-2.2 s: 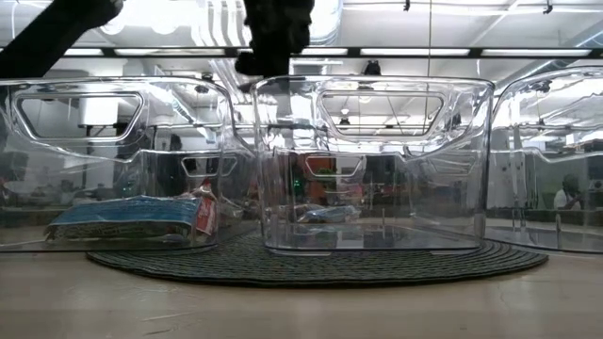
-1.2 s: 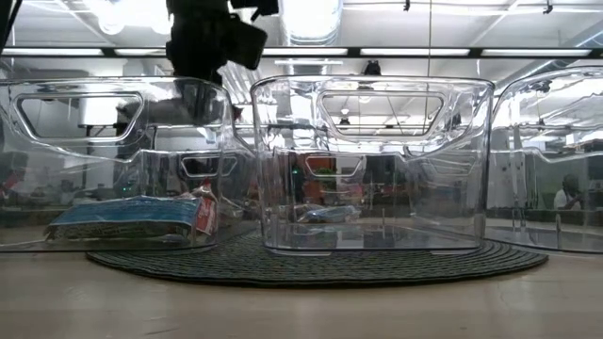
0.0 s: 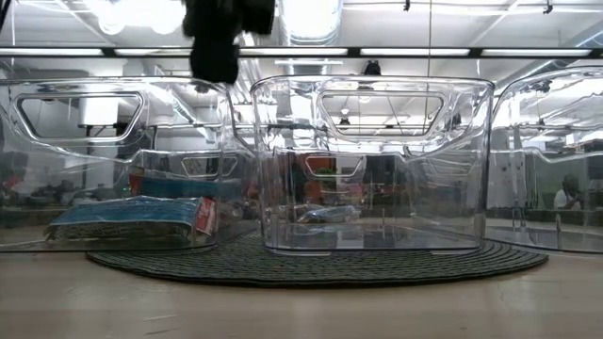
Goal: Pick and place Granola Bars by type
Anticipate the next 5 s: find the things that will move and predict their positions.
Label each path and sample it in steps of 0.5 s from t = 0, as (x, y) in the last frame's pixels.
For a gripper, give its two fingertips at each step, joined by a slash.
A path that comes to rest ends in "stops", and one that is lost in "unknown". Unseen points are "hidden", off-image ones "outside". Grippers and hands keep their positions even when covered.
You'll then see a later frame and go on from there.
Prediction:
robot's left gripper: (229, 80)/(229, 79) outside outside outside outside outside outside outside outside outside outside
robot's right gripper: outside outside outside outside outside (340, 4)/(345, 17) (331, 25)/(331, 34) (329, 54)/(326, 62) (322, 96)/(315, 103) (316, 128)/(308, 133) (311, 161)/(300, 163)

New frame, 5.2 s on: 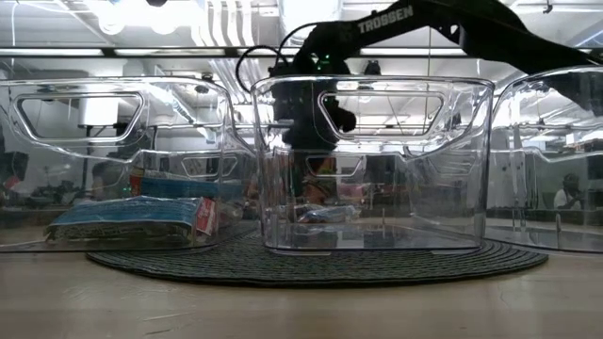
Quaker Chewy granola bar: (328, 214) (328, 214) (327, 213) (327, 212) (327, 199) (328, 164) (330, 122) (332, 81) (340, 120) (354, 217) (356, 218)
robot's right gripper: (312, 175)/(301, 178) (320, 194)/(307, 194) (324, 214)/(312, 212) (321, 214)/(316, 213) (322, 207)/(321, 206) (317, 147)/(316, 147) (315, 59)/(314, 60) (325, 38)/(324, 40) (353, 81)/(352, 85) (354, 97)/(350, 107) (328, 30)/(325, 39)

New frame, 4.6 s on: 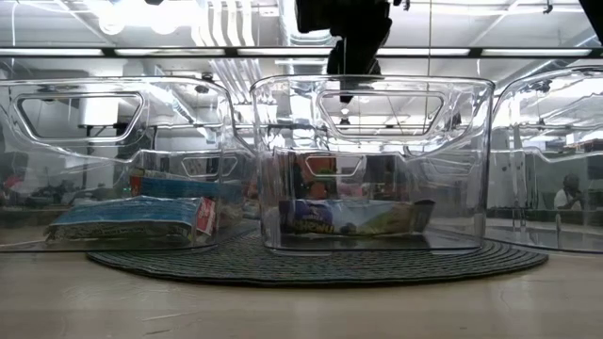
robot's left gripper: outside outside outside outside outside outside (198, 34)/(197, 28) (208, 56)/(208, 56) (214, 67)/(211, 67) (217, 83)/(210, 82) (222, 121)/(228, 119)
robot's right gripper: (350, 91)/(346, 102) (327, 15)/(325, 22) outside outside outside outside outside outside stops

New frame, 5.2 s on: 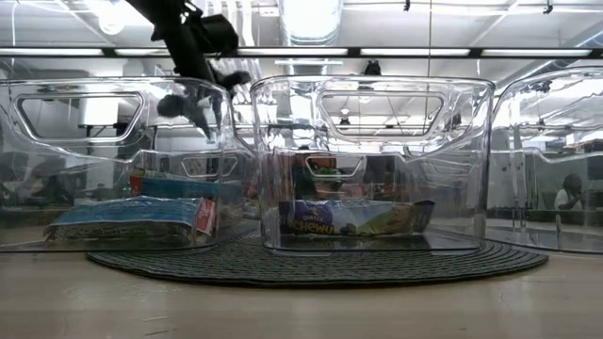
Quaker Yogurt granola bar: (229, 211) (229, 211) (229, 211) (229, 211) (229, 211) (229, 211) (229, 211) (229, 211) (229, 211) (229, 211) (234, 199)
robot's left gripper: (216, 137)/(230, 132) (201, 155)/(218, 149) (205, 139)/(218, 135) (229, 147)/(241, 142) (241, 149)/(257, 145) (217, 157)/(241, 156) (210, 185)/(235, 185) (205, 210)/(231, 210) (200, 220)/(221, 220) (205, 220)/(217, 220) (218, 212)/(226, 212)

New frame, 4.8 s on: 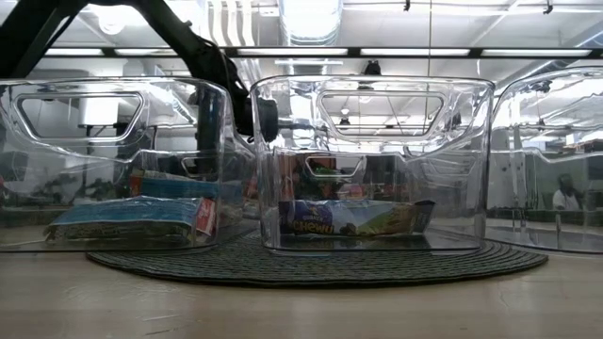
Quaker Yogurt granola bar: (229, 211) (240, 185) (266, 105) (283, 46) hidden hidden hidden (316, 60) (327, 109) (341, 170) (352, 218)
robot's left gripper: (207, 220)/(216, 220) (231, 189)/(237, 188) (272, 106)/(277, 103) (286, 46)/(291, 41) (298, 22)/(302, 16) outside outside (322, 55)/(324, 47) (338, 99)/(338, 94) (337, 106)/(338, 95) (354, 58)/(356, 44)

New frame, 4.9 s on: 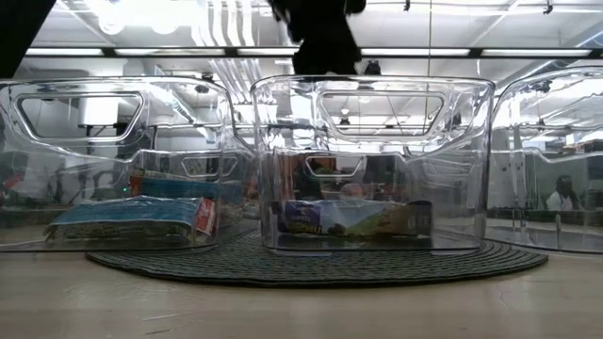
robot's left gripper: (351, 75)/(353, 61) outside outside outside outside outside outside outside outside outside (203, 0)/(203, 0)
robot's right gripper: outside outside outside outside outside outside (325, 29)/(325, 29) (313, 58)/(313, 59) (307, 71)/(310, 78) (309, 73)/(312, 82) (310, 104)/(313, 112)

